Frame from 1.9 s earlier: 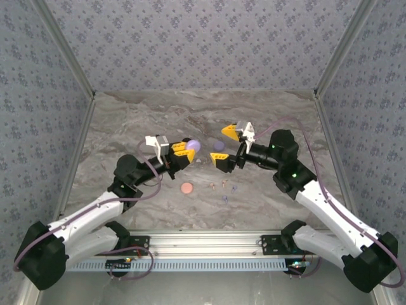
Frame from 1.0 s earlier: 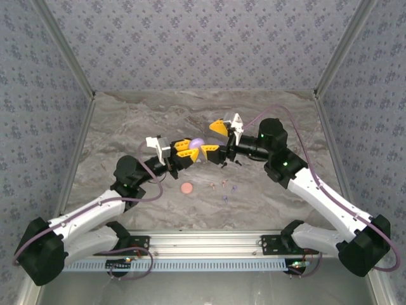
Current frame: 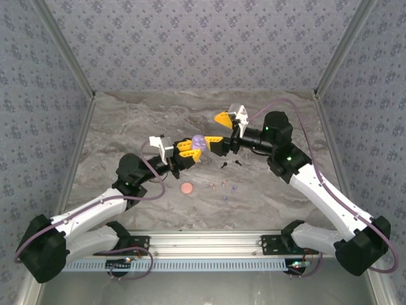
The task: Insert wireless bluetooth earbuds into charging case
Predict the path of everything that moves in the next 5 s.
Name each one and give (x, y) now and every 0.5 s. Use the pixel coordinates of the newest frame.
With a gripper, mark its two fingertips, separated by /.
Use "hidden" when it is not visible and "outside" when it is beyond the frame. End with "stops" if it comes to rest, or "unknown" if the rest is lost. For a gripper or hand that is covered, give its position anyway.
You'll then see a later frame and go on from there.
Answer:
purple charging case: (199, 144) (197, 145) (193, 149) (192, 149) (191, 150) (192, 150) (194, 151) (200, 151) (207, 151) stops
purple earbud: (225, 199) (225, 199) (225, 199) hidden hidden hidden hidden hidden (206, 146) stops
robot's left gripper: (199, 145)/(200, 149) (196, 147)/(198, 151) (192, 151)/(194, 155) (191, 152)/(192, 156) (190, 152)/(192, 156) (190, 152)/(192, 156) (193, 152)/(194, 156) (203, 155)/(205, 158) (209, 152)/(210, 156) stops
robot's right gripper: (205, 139)/(214, 120) (225, 150)/(238, 143) (225, 185)/(236, 182) (218, 197)/(226, 194) (219, 199)/(227, 196) (221, 199)/(226, 197) (222, 188)/(227, 187) (228, 151)/(232, 150) (207, 145)/(211, 142) (205, 144)/(209, 141) (205, 148)/(209, 144)

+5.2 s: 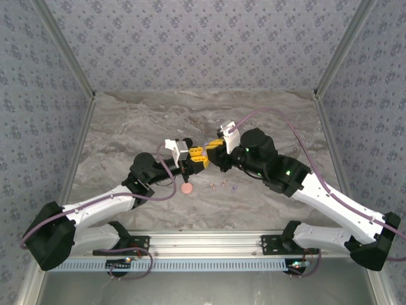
purple charging case: (208, 151) (207, 149) (205, 147) (200, 145) (200, 146) (200, 146) (200, 146) (202, 147) (207, 149) (212, 150) (211, 149)
purple earbud: (234, 189) (234, 189) (234, 189) (234, 189) (234, 189) hidden hidden hidden hidden hidden (215, 146)
robot's left gripper: (209, 153)/(211, 156) (209, 152)/(210, 155) (208, 150)/(210, 153) (200, 148)/(202, 151) (200, 149)/(202, 152) (200, 149)/(202, 152) (200, 149)/(202, 152) (201, 149)/(202, 153) (207, 152)/(208, 155) (212, 152)/(213, 155) (213, 151)/(214, 154)
robot's right gripper: (205, 148)/(208, 145) (204, 149)/(210, 143) (209, 141)/(219, 134) (236, 172)/(247, 172) (234, 179)/(244, 179) (231, 187)/(239, 187) (232, 188)/(238, 187) (231, 184)/(236, 183) (235, 153)/(239, 153) (220, 141)/(225, 141) (216, 140)/(221, 140)

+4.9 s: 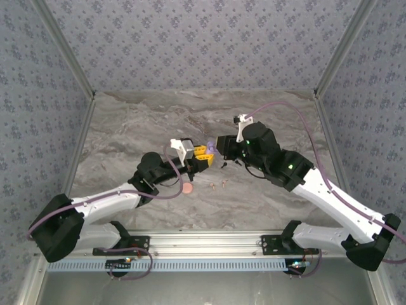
purple charging case: (211, 149) (211, 149) (211, 148) (211, 147) (210, 146) (211, 145) (210, 146) (210, 146) (210, 147) (194, 141) hidden
robot's left gripper: (213, 151)/(214, 154) (213, 151)/(214, 154) (213, 150)/(214, 154) (212, 150)/(214, 153) (212, 148)/(214, 151) (211, 147)/(213, 150) (211, 148)/(213, 151) (210, 146)/(212, 149) (211, 147)/(212, 150) (189, 140)/(192, 140) (205, 138)/(207, 138)
robot's right gripper: (217, 139)/(221, 139) (216, 143)/(220, 143) (214, 143)/(218, 143) (213, 145)/(217, 145) (211, 143)/(217, 143) (217, 141)/(232, 138) (205, 147)/(215, 141) (207, 146)/(214, 140) (213, 147)/(225, 139) (247, 151)/(270, 152) (250, 152)/(272, 154)

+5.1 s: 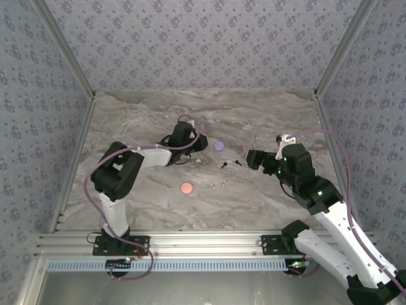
pink charging case: (187, 188) (187, 188) (187, 188) (187, 188) (187, 188) (187, 188) hidden hidden (193, 183) hidden hidden
robot's left gripper: (205, 140)/(208, 140) (205, 144)/(208, 143) (199, 146)/(207, 143) (173, 130)/(186, 125) (132, 151)/(147, 141) (125, 159)/(139, 147) (126, 160)/(140, 147) (126, 160)/(140, 147) (135, 158)/(148, 148) (169, 156)/(177, 157) (190, 161)/(196, 164)
robot's right gripper: (250, 152)/(272, 154) (250, 153)/(273, 155) (251, 154)/(273, 157) (236, 163)/(257, 154) (206, 197)/(213, 174) (188, 201)/(189, 178) (184, 197)/(186, 180) (186, 194)/(187, 183) (193, 184)/(194, 174) (199, 165)/(200, 154) (200, 165)/(201, 153)

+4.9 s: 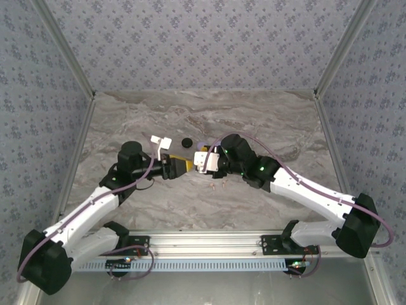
robot's left gripper: (187, 161)/(193, 163) (197, 159)/(201, 161) (199, 160)/(202, 161) (200, 159)/(202, 160) (201, 159)/(203, 160) (201, 160)/(203, 160) (201, 156)/(202, 159) (203, 154)/(205, 158) stops
robot's right gripper: (200, 164)/(201, 153) (200, 166)/(201, 155) (200, 166)/(201, 155) (200, 166)/(201, 154) (200, 165)/(202, 153) (201, 166)/(203, 151) (213, 164)/(219, 143) (209, 164)/(214, 143) (207, 158)/(212, 140) (208, 155)/(212, 137) (208, 152)/(213, 135)

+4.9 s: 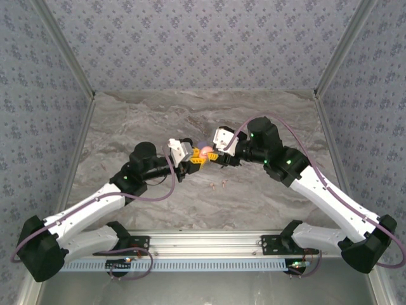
pink charging case: (206, 152) (206, 152) (199, 156) (191, 159) (187, 158) (186, 158) (186, 158) (188, 159) (196, 156) (200, 154) (200, 153)
robot's left gripper: (204, 155)/(206, 158) (204, 155)/(206, 159) (200, 157)/(202, 161) (187, 161)/(189, 164) (185, 161)/(187, 164) (184, 161)/(186, 164) (184, 161)/(186, 164) (187, 162)/(189, 165) (195, 159)/(197, 162) (199, 156)/(201, 159) (200, 155)/(202, 158)
robot's right gripper: (208, 153)/(212, 135) (208, 151)/(213, 134) (216, 149)/(225, 131) (222, 168)/(232, 162) (220, 179)/(229, 177) (219, 183)/(226, 181) (221, 183)/(225, 182) (221, 168)/(225, 167) (215, 144)/(219, 143) (204, 145)/(208, 144) (202, 147)/(206, 145)

